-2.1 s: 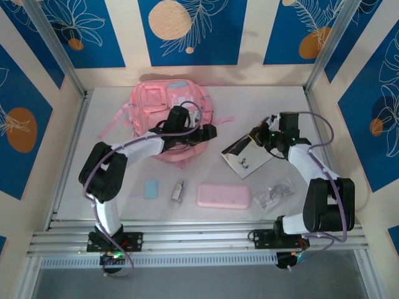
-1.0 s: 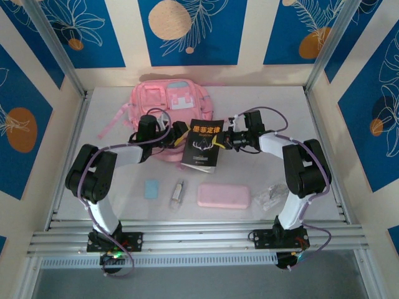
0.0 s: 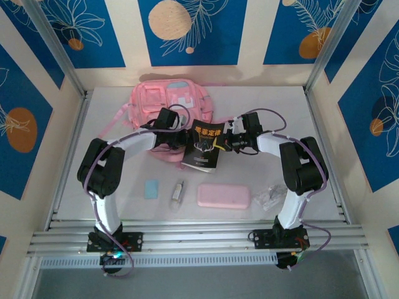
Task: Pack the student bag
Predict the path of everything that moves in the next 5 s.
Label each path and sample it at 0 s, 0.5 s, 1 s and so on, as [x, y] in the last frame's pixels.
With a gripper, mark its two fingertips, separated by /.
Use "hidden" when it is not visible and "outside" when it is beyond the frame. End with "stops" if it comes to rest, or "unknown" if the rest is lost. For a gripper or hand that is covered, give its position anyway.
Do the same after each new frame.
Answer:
black book with yellow title: [203, 145] [206, 144] [204, 123] [195, 105] [192, 105] [191, 108] [219, 104] [235, 119] [232, 120] [234, 121] [240, 122]
robot's left gripper: [188, 144]/[199, 141] [196, 143]/[197, 142] [194, 121]/[196, 121] [186, 107]/[188, 105] [185, 112]/[186, 110] [183, 113]/[186, 108] [187, 118]/[197, 114] [174, 134]/[187, 137] [172, 134]/[185, 142] [182, 133]/[182, 133] [191, 127]/[191, 127]
robot's right gripper: [213, 144]/[214, 144] [214, 143]/[215, 144] [213, 129]/[226, 140] [191, 132]/[200, 147] [190, 125]/[193, 137] [197, 122]/[197, 123] [222, 119]/[222, 121] [237, 132]/[238, 133] [236, 134]/[237, 136] [234, 134]/[235, 135] [247, 134]/[248, 135]

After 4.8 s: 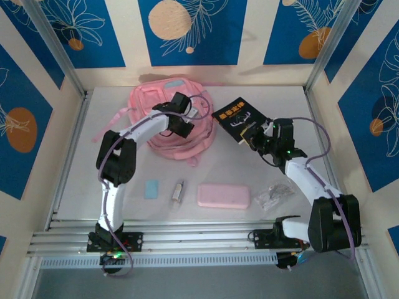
pink backpack: [172, 118] [178, 119] stops
black book with yellow title: [241, 120] [239, 124] [217, 122] [192, 118] [186, 116] hidden hidden hidden hidden hidden hidden
robot's left gripper: [187, 132]/[187, 132] [192, 117]/[193, 117] [195, 106]/[195, 106] [195, 107]/[195, 107] [195, 107]/[195, 107] [193, 114]/[199, 110] [163, 130]/[173, 122] [152, 143]/[159, 135] [147, 140]/[152, 134] [150, 140]/[156, 132] [156, 133]/[156, 133]
robot's right gripper: [242, 134]/[243, 135] [247, 136]/[249, 138] [222, 142]/[223, 143] [192, 128]/[193, 129] [200, 129]/[206, 138] [223, 125]/[237, 138] [222, 124]/[237, 136] [210, 133]/[226, 142] [205, 133]/[221, 141] stops

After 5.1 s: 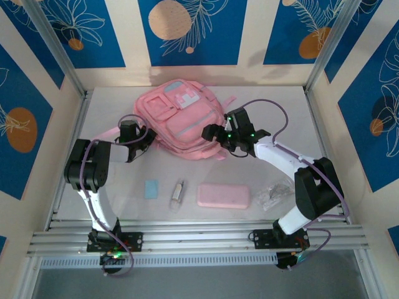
pink backpack: [181, 119] [185, 119] [190, 119] [194, 118] [196, 117] [199, 115] [201, 114] [201, 117] [200, 118] stops
robot's left gripper: [157, 133]/[157, 133] [169, 134]/[170, 134] [176, 135]/[176, 135] [176, 135]/[176, 135] [177, 134]/[177, 134] [181, 134]/[181, 134] [185, 132]/[185, 132] [177, 134]/[180, 130] [188, 149]/[192, 142] [193, 145]/[193, 145] [183, 145]/[183, 145]
robot's right gripper: [204, 135]/[219, 142] [183, 150]/[192, 152] [181, 150]/[189, 152] [178, 145]/[184, 146] [182, 144]/[183, 145] [199, 153]/[199, 153] [211, 153]/[211, 153] [207, 161]/[207, 161] [193, 158]/[194, 158] [204, 162]/[204, 162] [231, 154]/[232, 154]

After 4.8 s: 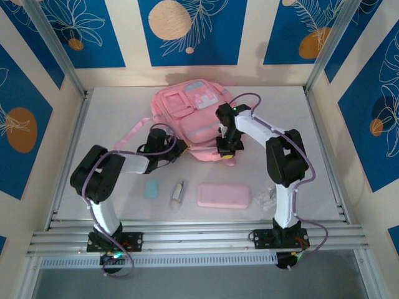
pink backpack: [197, 120] [196, 118] [208, 118] [207, 117] [206, 117] [206, 118] [205, 118] [204, 118] [203, 118] stops
robot's left gripper: [187, 145]/[187, 145] [174, 137]/[174, 137] [163, 130]/[170, 122] [171, 147]/[176, 139] [181, 145]/[181, 145] [175, 144]/[175, 144] [174, 145]/[174, 145] [171, 145]/[171, 145] stops
robot's right gripper: [225, 157]/[226, 157] [219, 159]/[219, 159] [188, 164]/[188, 164] [180, 157]/[181, 157] [199, 163]/[199, 163] [235, 151]/[236, 151] [245, 139]/[245, 139] [237, 138]/[244, 135] [230, 120]/[239, 122] [233, 111]/[240, 117] [229, 110]/[234, 114]

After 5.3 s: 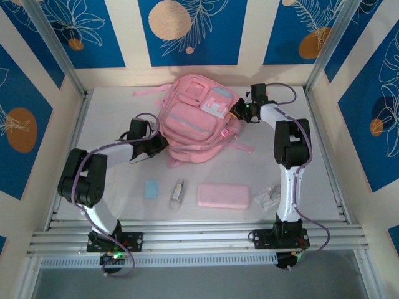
pink backpack: [200, 118] [204, 120] [193, 120] [183, 118] [179, 117] stops
robot's left gripper: [168, 144]/[168, 144] [164, 128]/[164, 128] [153, 116]/[164, 112] [176, 144]/[188, 141] [185, 148]/[194, 146] [184, 140]/[189, 139] [184, 141]/[185, 141] [183, 145]/[187, 145] [184, 145]/[185, 145] [180, 144]/[181, 144] [175, 145]/[176, 145]
robot's right gripper: [230, 112]/[231, 113] [234, 129]/[234, 129] [216, 136]/[216, 136] [204, 135]/[204, 135] [200, 133]/[200, 133] [198, 134]/[198, 134] [199, 134]/[199, 135] [201, 136]/[201, 136] stops

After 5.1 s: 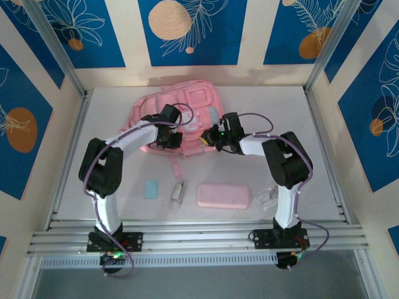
pink backpack: [176, 118] [183, 118] [184, 118] [183, 118] [183, 118] [187, 120] [191, 121] [195, 120] [200, 122] [206, 124] [209, 125]
robot's left gripper: [174, 145]/[175, 145] [172, 146]/[173, 146] [171, 150]/[174, 150] [167, 149]/[176, 148] [169, 149]/[170, 149] [179, 148]/[179, 148] [185, 152]/[185, 152] [169, 147]/[169, 147] [190, 149]/[190, 149] [204, 149]/[204, 149] [181, 146]/[181, 146]
robot's right gripper: [201, 137]/[202, 137] [209, 135]/[209, 135] [216, 134]/[216, 135] [212, 135]/[213, 135] [211, 136]/[211, 137] [195, 139]/[200, 146] [198, 141]/[198, 141] [208, 136]/[208, 136] [214, 127]/[222, 135] [208, 143]/[211, 147] [219, 146]/[219, 146]

